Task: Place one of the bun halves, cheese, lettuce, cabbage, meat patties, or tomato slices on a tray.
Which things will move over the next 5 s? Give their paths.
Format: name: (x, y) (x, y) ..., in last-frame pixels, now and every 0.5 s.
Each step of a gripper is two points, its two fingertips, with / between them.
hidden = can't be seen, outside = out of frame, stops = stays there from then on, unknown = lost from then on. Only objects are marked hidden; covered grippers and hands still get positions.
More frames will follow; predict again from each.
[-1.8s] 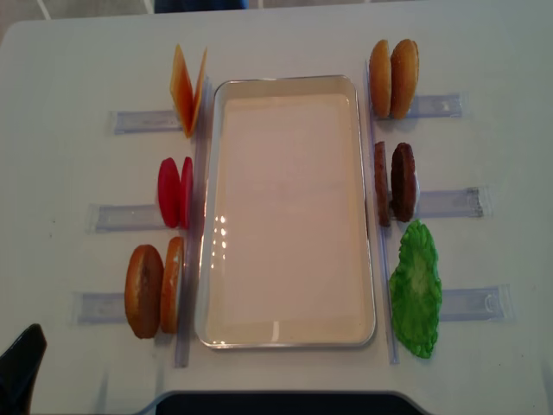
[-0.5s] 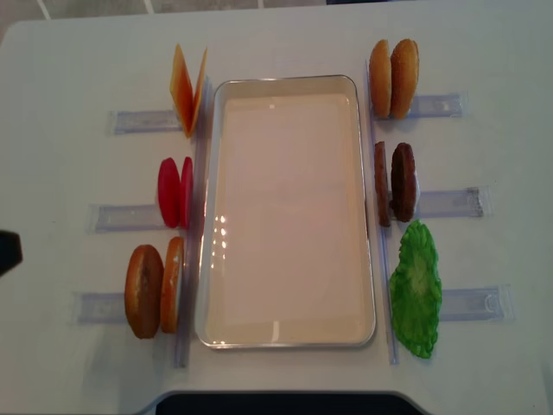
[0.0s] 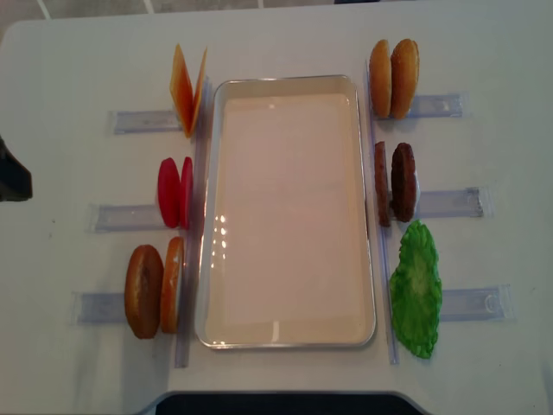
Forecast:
robot's left gripper: outside/(16, 191) outside/(26, 196) outside/(37, 200) (8, 222)/(77, 202) (86, 242)/(156, 225) (122, 264)/(192, 250) (131, 272)/(199, 259) (138, 278)/(205, 268) (146, 280)/(210, 271) (149, 282)/(212, 276) (149, 283)/(211, 277)

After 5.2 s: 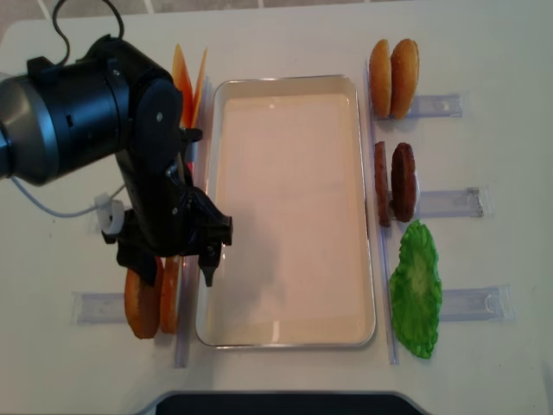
bun half with white cut face: (173, 285) (172, 285) (171, 285) (170, 284) (174, 270) (177, 256) (195, 237) (251, 212) (279, 199) (279, 226) (288, 231)
robot's left gripper: (149, 282)/(211, 278) (153, 286)/(200, 283) (165, 286)/(179, 285) (163, 286)/(176, 286) (160, 263)/(173, 262) (150, 249)/(163, 247) (186, 237)/(198, 235) (247, 208)/(257, 205) (287, 196)/(296, 192) (283, 223)/(292, 219) (291, 227)/(300, 222)

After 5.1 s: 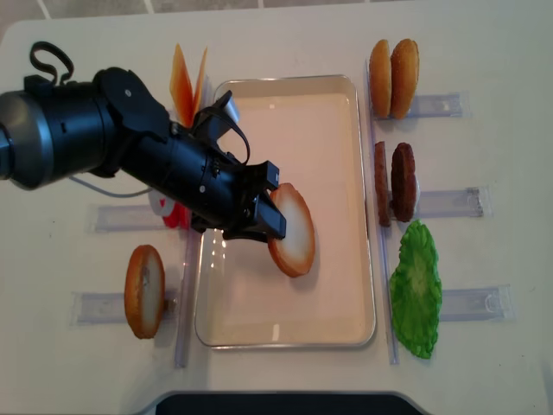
bun half with white cut face: (290, 230) (290, 227) (290, 223) (294, 234) (293, 232) (292, 233) (289, 233) (284, 238) (281, 245) (279, 252) (279, 252)
robot's left gripper: (295, 227)/(303, 223) (297, 227)/(305, 222) (295, 223)/(303, 218) (298, 232)/(306, 227) (297, 230)/(305, 225) (294, 232)/(305, 225) (284, 234)/(310, 219) (270, 249)/(305, 229) (265, 254)/(307, 228) (253, 271)/(303, 244) (259, 252)/(309, 226)

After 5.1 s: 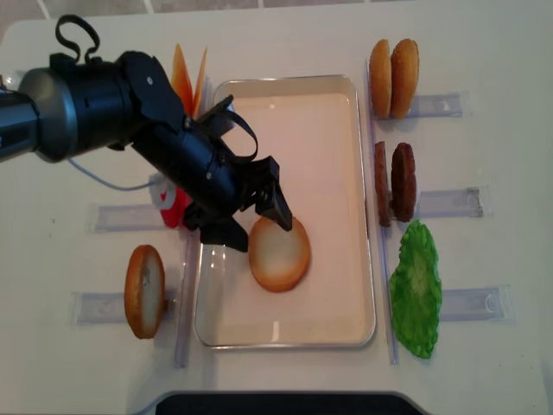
robot's left gripper: (261, 243)/(312, 217) (270, 160)/(324, 134) (251, 130)/(308, 110) (131, 120)/(194, 127) (69, 117)/(133, 118) outside/(62, 119) outside/(57, 121) outside/(29, 84) outside outside outside

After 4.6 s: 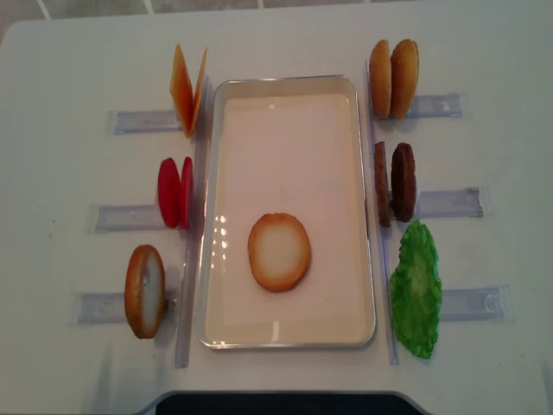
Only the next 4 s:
robot's left gripper: outside outside/(1, 331) outside/(36, 331) outside/(41, 319) outside/(40, 318) outside/(39, 317) stops

